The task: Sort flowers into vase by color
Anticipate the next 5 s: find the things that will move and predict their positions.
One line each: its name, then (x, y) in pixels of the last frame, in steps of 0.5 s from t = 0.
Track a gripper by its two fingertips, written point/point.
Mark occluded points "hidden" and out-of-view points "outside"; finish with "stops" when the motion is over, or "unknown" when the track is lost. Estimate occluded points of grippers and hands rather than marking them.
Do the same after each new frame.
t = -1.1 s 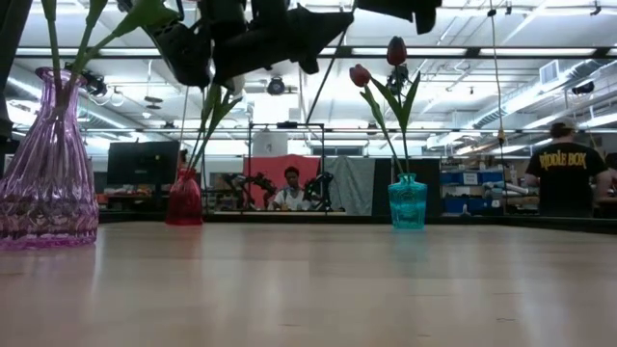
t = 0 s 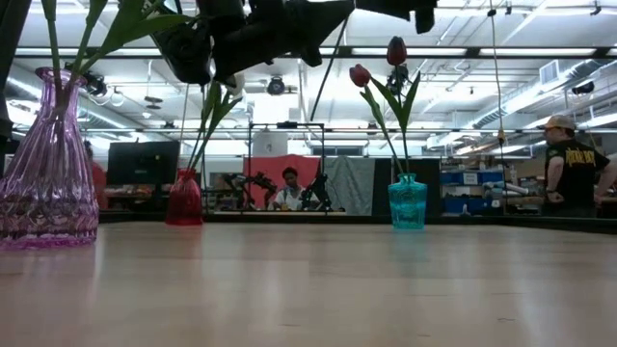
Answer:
red tulip with green stem: (345, 24) (347, 25) (407, 40) (444, 69) (440, 74) (433, 82) (420, 109) (414, 125) stops
robot's left gripper: (350, 4)/(350, 4) (352, 12)/(352, 11) (322, 43)/(319, 35) (286, 36)/(281, 28) (261, 21)/(259, 17) (248, 30)/(245, 26) (247, 30)/(245, 25) (244, 30)/(241, 25) (210, 14)/(206, 9) (178, 36)/(175, 31) (165, 56)/(163, 52)
robot's right gripper: outside/(356, 7) (341, 8)/(343, 11) (394, 45)/(394, 46) (433, 71)/(434, 71) (427, 79)/(427, 80) (425, 77)/(426, 78) (416, 105)/(418, 106) (406, 131)/(409, 133) (439, 111)/(444, 115) (455, 83)/(458, 90) (458, 90)/(461, 99)

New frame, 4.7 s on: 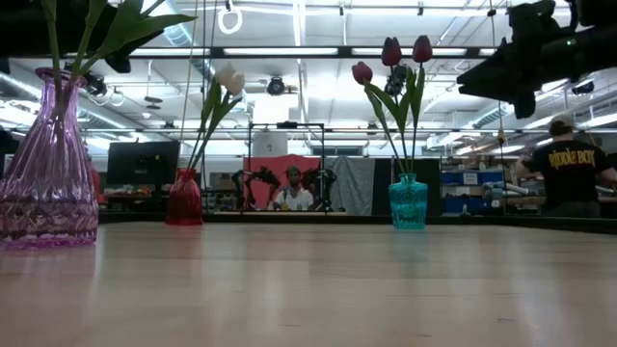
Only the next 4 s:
robot's left gripper: (164, 31)/(161, 26) (166, 59)/(165, 57) (164, 62)/(163, 61) (167, 75)/(166, 74) (166, 61)/(166, 60) stops
robot's right gripper: (456, 84)/(458, 92) (461, 90)/(461, 99) (468, 72)/(465, 82) (468, 77)/(465, 87) stops

